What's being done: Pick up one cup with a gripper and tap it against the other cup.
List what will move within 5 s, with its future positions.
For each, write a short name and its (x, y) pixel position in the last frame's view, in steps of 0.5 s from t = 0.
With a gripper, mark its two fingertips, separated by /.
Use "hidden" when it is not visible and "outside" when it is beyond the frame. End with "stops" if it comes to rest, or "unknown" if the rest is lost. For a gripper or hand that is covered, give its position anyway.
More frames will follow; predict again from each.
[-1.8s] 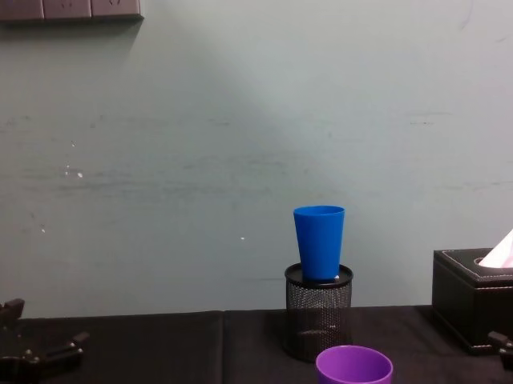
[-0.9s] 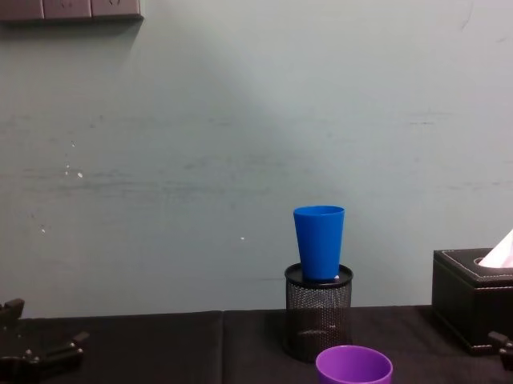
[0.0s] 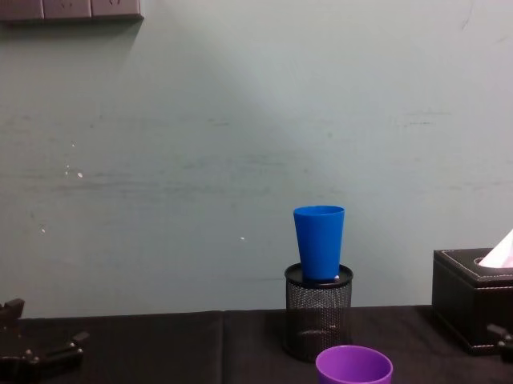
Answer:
purple cup: (354, 374) (354, 374) (354, 374) (354, 374) (354, 374) (354, 374) (354, 374) (354, 374) (354, 374) (354, 374) (355, 346)
robot's right gripper: (492, 332)/outside (478, 291)/outside (428, 372)/(473, 330) outside/(432, 377) outside/(399, 375) outside/(373, 364) outside/(358, 355) outside/(356, 357) outside/(354, 360) outside/(354, 360) (322, 347)/(355, 322)

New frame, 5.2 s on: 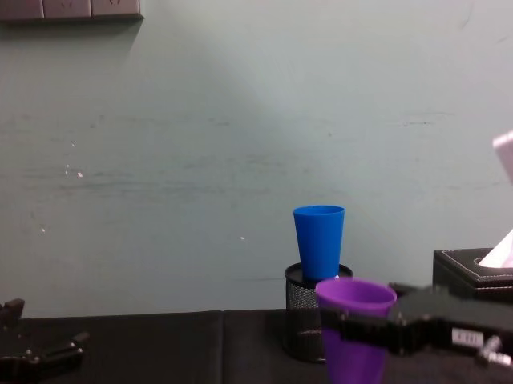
purple cup: (355, 334) (353, 278) (350, 268) stops
robot's right gripper: (324, 313)/(356, 291) (322, 255)/(353, 237) (319, 248)/(350, 230) stops

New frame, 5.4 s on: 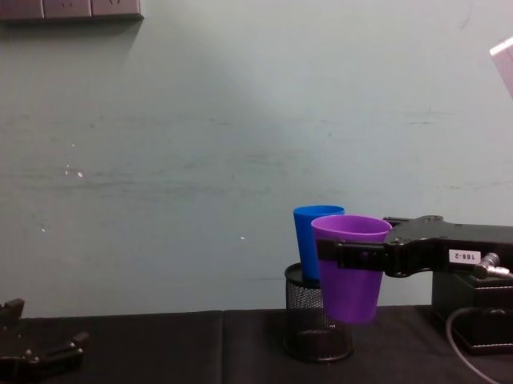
purple cup: (350, 268) (350, 268) (349, 266) (343, 264) (337, 261) (336, 257) (334, 251) (333, 247) (334, 245) stops
robot's right gripper: (320, 248)/(351, 229) (320, 248)/(351, 229) (318, 246)/(349, 229) (314, 246)/(346, 233) (310, 242)/(342, 230) (309, 239)/(341, 228) (306, 233)/(337, 224) (305, 222)/(337, 213) stops

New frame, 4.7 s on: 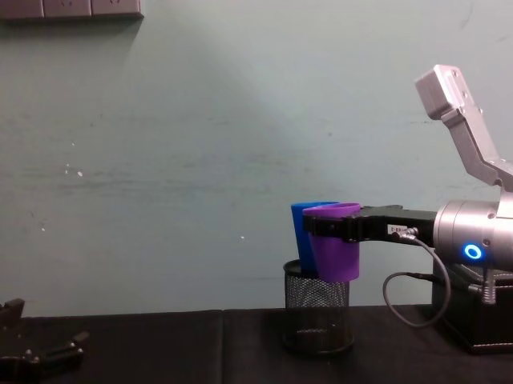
purple cup: (334, 242) (334, 242) (334, 242) (334, 242) (334, 242) (334, 242) (334, 242) (334, 242) (334, 241) (334, 243) (349, 277)
robot's right gripper: (306, 222)/(338, 213) (306, 222)/(338, 213) (306, 221)/(338, 213) (306, 221)/(338, 213) (306, 222)/(338, 213) (306, 221)/(338, 213) (306, 221)/(338, 213) (306, 221)/(338, 213) (305, 221)/(337, 213) (303, 220)/(335, 212) (318, 248)/(350, 236)

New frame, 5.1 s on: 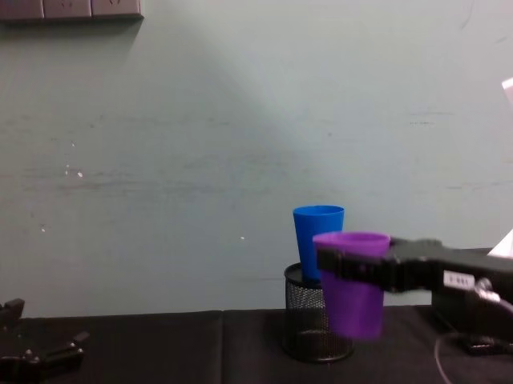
purple cup: (353, 285) (363, 346) (364, 361) (364, 372) (366, 373) (367, 374) (369, 375) stops
robot's right gripper: (320, 261)/(352, 247) (330, 330)/(362, 308) (334, 361)/(365, 338) (332, 378)/(363, 355) (331, 379)/(366, 353) (328, 382)/(370, 351) (328, 363)/(372, 329) (348, 286)/(400, 266) (401, 297)/(463, 287) (402, 319)/(463, 309) (403, 318)/(465, 308)

